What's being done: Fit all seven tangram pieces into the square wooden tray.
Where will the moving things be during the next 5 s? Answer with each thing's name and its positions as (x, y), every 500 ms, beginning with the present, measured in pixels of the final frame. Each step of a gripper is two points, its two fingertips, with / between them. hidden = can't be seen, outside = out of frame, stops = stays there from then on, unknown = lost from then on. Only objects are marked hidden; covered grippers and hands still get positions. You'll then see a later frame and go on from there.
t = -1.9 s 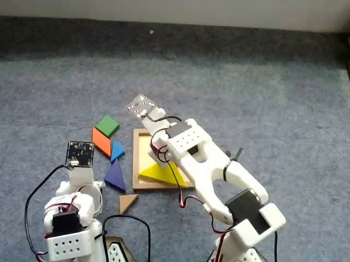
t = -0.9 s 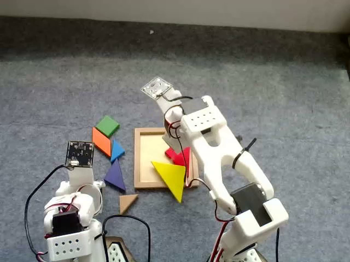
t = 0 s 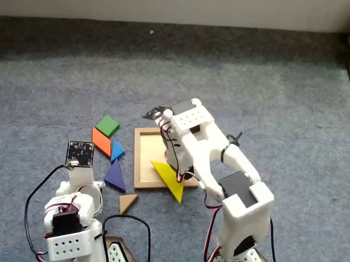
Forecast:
large yellow triangle: (172, 177) (165, 173) (163, 173) (165, 173) stops
left gripper: (89, 200)/(98, 199) (89, 200)/(98, 199) (89, 200)/(98, 199) (89, 200)/(98, 199) (81, 199)/(91, 197) (69, 197)/(79, 195) (64, 194)/(74, 192) (68, 182)/(83, 183) (71, 166)/(92, 167) (78, 159)/(103, 157) (85, 152)/(113, 146)
right gripper: (181, 175)/(185, 172) (174, 168)/(178, 165) (167, 166)/(171, 163) (173, 169)/(177, 166) (184, 169)/(189, 166) (198, 166)/(204, 163) (216, 174)/(223, 172) (230, 186)/(237, 184) (229, 180)/(236, 178) (229, 178)/(235, 175) (228, 175)/(235, 173)

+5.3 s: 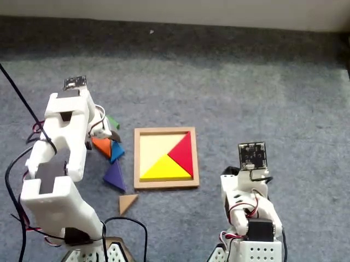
orange parallelogram: (101, 142) (112, 140) (122, 138) (134, 140) (148, 156) (148, 156) (148, 156) (150, 155) (152, 155) (164, 145) (172, 140)
green square: (108, 125) hidden hidden hidden (118, 120) (118, 120) (118, 120) (118, 120) hidden hidden (118, 120)
left gripper: (89, 147)/(120, 140) (101, 142)/(127, 140) (112, 137)/(134, 139) (125, 137)/(144, 143) (140, 152)/(159, 161) (139, 153)/(160, 161) (140, 152)/(159, 159) (143, 149)/(160, 156) (144, 158)/(152, 163) (149, 149)/(155, 152) (158, 143)/(164, 145)

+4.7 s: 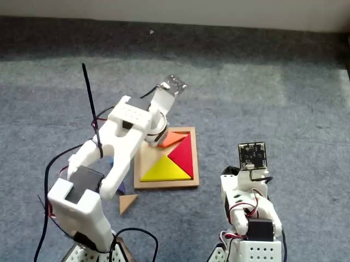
left gripper: (151, 143)/(157, 145) (163, 143)/(168, 145) (165, 141)/(171, 142) (160, 150)/(166, 152) (153, 154)/(160, 156) (145, 155)/(151, 157) (137, 155)/(143, 158) (131, 153)/(140, 156) (126, 148)/(139, 154) (124, 144)/(139, 154) (113, 145)/(132, 152)

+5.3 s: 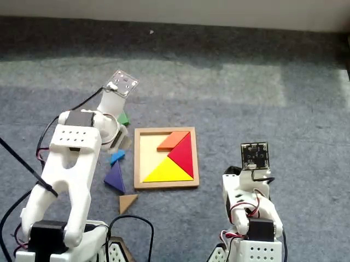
purple triangle: (115, 179) (115, 179) (115, 179) (119, 173) (124, 163) (129, 153) (141, 141) (144, 138) (144, 139) (145, 139) (151, 143)
left gripper: (103, 145)/(125, 151) (102, 160)/(126, 165) (102, 175)/(126, 180) (105, 175)/(128, 180) (112, 164)/(131, 171) (119, 153)/(134, 161) (133, 141)/(146, 149) (136, 138)/(150, 147) (136, 138)/(150, 147) (134, 129)/(144, 135) (143, 137)/(149, 142)

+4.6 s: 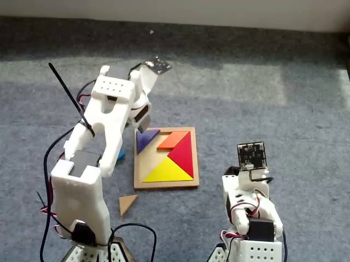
orange parallelogram: (173, 141) (174, 141) (174, 141) (174, 141) (174, 141) (174, 141) (164, 149) (153, 157) (147, 163) stops
purple triangle: (145, 139) (153, 144) (153, 141) (149, 140) stops
left gripper: (133, 127)/(142, 133) (145, 140)/(151, 144) (144, 136)/(150, 140) (135, 136)/(141, 140) (147, 138)/(153, 142) (160, 141)/(165, 145) (153, 152)/(159, 156) (138, 160)/(146, 164) (121, 162)/(133, 167) (106, 138)/(127, 143) (102, 121)/(127, 122)

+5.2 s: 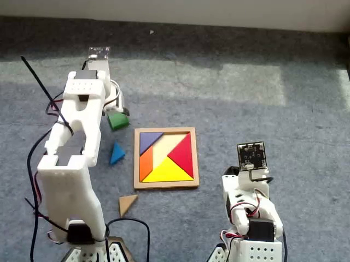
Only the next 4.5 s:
green square: (118, 120) (119, 120) (113, 122) (133, 130) (152, 138) (162, 144) stops
left gripper: (101, 115)/(128, 115) (106, 119)/(129, 117) (103, 121)/(124, 119) (123, 128)/(143, 130) (143, 134)/(163, 140) (153, 139)/(173, 148) (145, 130)/(166, 139) (131, 130)/(153, 138) (116, 142)/(138, 149) (105, 151)/(126, 157)

